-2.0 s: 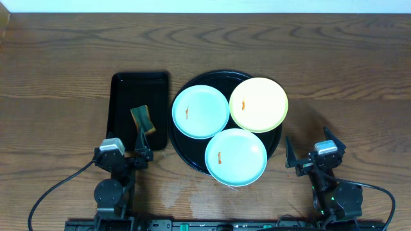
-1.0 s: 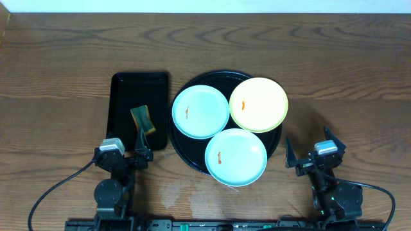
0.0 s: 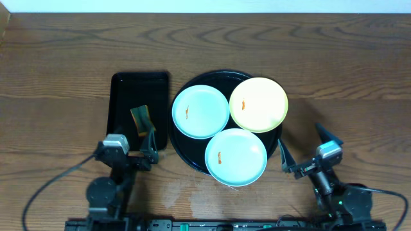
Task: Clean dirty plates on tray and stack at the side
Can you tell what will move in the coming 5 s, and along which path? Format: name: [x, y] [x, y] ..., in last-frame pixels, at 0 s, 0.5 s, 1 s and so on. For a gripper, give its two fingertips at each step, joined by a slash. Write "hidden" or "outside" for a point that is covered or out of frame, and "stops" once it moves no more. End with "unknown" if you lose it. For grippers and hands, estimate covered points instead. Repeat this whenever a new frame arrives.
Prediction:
light blue plate: [236, 157] [236, 157] [236, 157] [236, 157] [235, 158] [228, 163] stops
yellow plate: [259, 105] [259, 105] [259, 105] [259, 105] [259, 106] [258, 114] [260, 116] [265, 112] stops
robot's left gripper: [122, 127]/[151, 128] [121, 103]/[150, 100] [123, 119]/[148, 111] [118, 125]/[140, 115] [116, 127]/[138, 117] [116, 126]/[138, 116] [116, 126]/[139, 116] [115, 127]/[139, 116] [117, 124]/[138, 115] [134, 122]/[147, 117] [146, 124]/[147, 124]
robot's right gripper: [280, 138]/[314, 124] [268, 94]/[299, 83] [235, 89]/[252, 84] [225, 112]/[233, 110] [226, 118]/[232, 118] [222, 118]/[228, 118] [222, 129]/[228, 130] [224, 116]/[233, 116] [229, 114]/[229, 114] [233, 108]/[233, 108] [233, 108]/[233, 108]

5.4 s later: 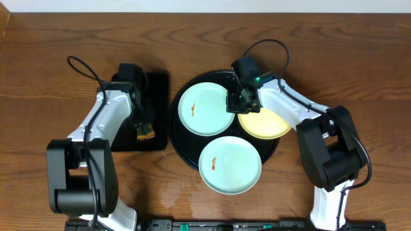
light blue plate: [230, 165] [230, 165] [230, 165] [230, 165] [230, 165] [225, 165] [217, 164] stops
yellow plate: [265, 112] [266, 112] [268, 112] [269, 113] [269, 113] [270, 117] [270, 123] stops
green and yellow sponge: [144, 124] [144, 124] [145, 127] [144, 129] [157, 116] [189, 102] [204, 105] hidden hidden [144, 103] [145, 113]
robot's left gripper: [135, 122]/[147, 119] [141, 116]/[144, 116] [130, 122]/[150, 117] [143, 130]/[145, 130] [152, 100]/[153, 99] [200, 94]/[201, 94] [202, 100]/[204, 100] [179, 99]/[180, 99] [155, 84]/[156, 84] [138, 106]/[140, 106] [139, 115]/[154, 112]

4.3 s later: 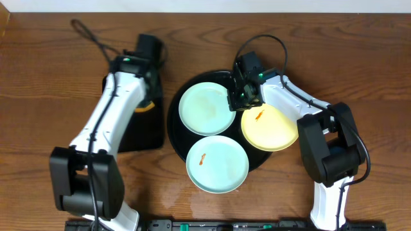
light blue plate: [207, 109] [210, 108] [213, 107] [215, 107] [216, 108] [217, 110] [218, 110] [217, 107] [217, 104] [218, 97] [219, 86]
green and yellow sponge: [144, 100] [145, 110] [146, 119] stops
robot's left gripper: [139, 94]/[141, 94] [140, 116]/[150, 115] [156, 102]/[171, 100] [188, 112]/[189, 112] [192, 114]/[192, 114] [192, 115]/[193, 115] [193, 114]/[194, 114] [192, 114]/[193, 114] [183, 114]/[196, 112] [149, 104]/[166, 101] [138, 109]/[155, 105]
robot's right gripper: [233, 105]/[233, 105] [234, 102]/[234, 102] [239, 93]/[239, 93] [240, 93]/[240, 93] [234, 98]/[243, 95] [236, 102]/[244, 101] [235, 104]/[241, 103] [235, 104]/[236, 104] [240, 103]/[240, 103] [244, 86]/[244, 86] [239, 80]/[239, 80]

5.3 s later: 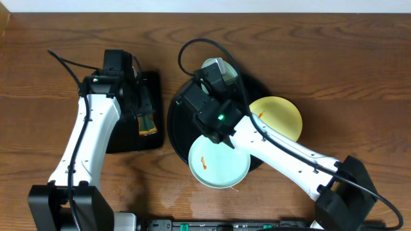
light blue plate: [220, 80] [219, 80] [223, 79] [256, 79] [300, 90] [339, 101] stops
yellow plate: [271, 124] [271, 124] [271, 124] [271, 124] [271, 124] [271, 124] [271, 124] [270, 124] [264, 117] [246, 105] [236, 108]
robot's left gripper: [134, 110]/[151, 106] [134, 110]/[151, 106] [134, 110]/[151, 106] [134, 110]/[151, 106] [134, 110]/[151, 106] [134, 110]/[151, 106] [134, 113]/[152, 108] [127, 118]/[144, 113] stops
robot's right gripper: [240, 79]/[240, 79] [240, 78]/[240, 78] [238, 80]/[238, 80] [294, 71]/[294, 71] [360, 104]/[360, 104] [363, 118]/[370, 127] [317, 86]/[330, 92] [289, 119]/[306, 123] [292, 125]/[292, 125] [274, 95]/[274, 95] [260, 103]/[262, 103]

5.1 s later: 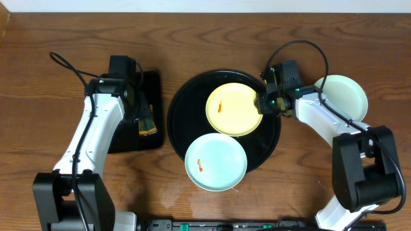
green and yellow sponge: [146, 121] [146, 121] [146, 121] [146, 123] [145, 124] [145, 126] [146, 127] [152, 105] [223, 97] hidden hidden
robot's left gripper: [126, 118]/[144, 112] [127, 115]/[144, 109] [143, 120]/[146, 119] [138, 117]/[148, 114] [145, 132]/[151, 130] [137, 120]/[150, 117] [144, 122]/[146, 122] [151, 94]/[152, 94] [223, 88]/[224, 88] [228, 101]/[230, 102] [206, 96]/[208, 96]
robot's right gripper: [255, 103]/[266, 102] [259, 105]/[259, 105] [259, 105]/[259, 105] [259, 105]/[259, 105] [259, 105]/[259, 105] [259, 105]/[259, 105] [259, 105]/[259, 105] [259, 105]/[259, 105] [260, 107]/[260, 107] [260, 108]/[260, 108] [256, 109]/[256, 109]

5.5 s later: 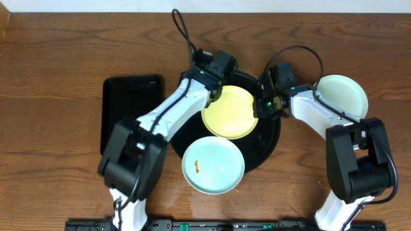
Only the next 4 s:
yellow plate: [230, 112] [230, 112] [230, 112] [229, 112] [229, 112] [229, 113] [229, 114] [226, 115] [221, 115]
green and yellow sponge: hidden [223, 112] [214, 109] [183, 105] [141, 109] [134, 121] stops
robot's left gripper: [187, 81]/[188, 82] [222, 97]/[224, 97] [205, 107]/[207, 107] [182, 93]/[184, 93] [126, 102]/[128, 102] [145, 108]/[157, 107] [203, 110]/[204, 110] [207, 111]/[208, 111] [205, 108]/[206, 108]
robot's right gripper: [256, 110]/[256, 110] [256, 110]/[256, 110] [256, 111]/[256, 111] [256, 111]/[256, 111] [256, 111]/[256, 111] [256, 111]/[256, 111] [255, 112]/[255, 112] [248, 116]/[251, 116] [234, 117]/[238, 117]

